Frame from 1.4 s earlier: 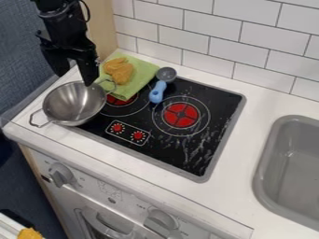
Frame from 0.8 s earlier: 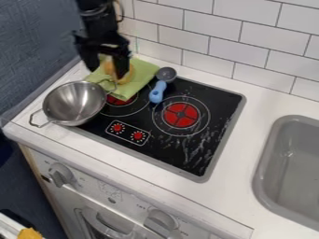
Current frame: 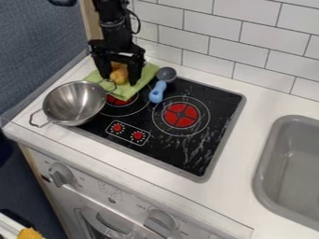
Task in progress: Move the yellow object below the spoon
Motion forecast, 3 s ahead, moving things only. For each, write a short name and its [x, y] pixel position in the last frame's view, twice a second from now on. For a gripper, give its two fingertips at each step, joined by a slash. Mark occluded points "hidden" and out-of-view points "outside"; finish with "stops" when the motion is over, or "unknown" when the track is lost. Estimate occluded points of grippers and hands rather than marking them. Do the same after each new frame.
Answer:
yellow toy chicken wing: [119, 71] [120, 54] [124, 60] [129, 95] [129, 116] [128, 122] [128, 123]
black robot gripper: [106, 79]/[133, 85] [108, 65]/[129, 70] [110, 73]/[128, 78] [112, 107]/[131, 117] [110, 125]/[128, 138] [106, 117]/[130, 134] [88, 97]/[122, 111]

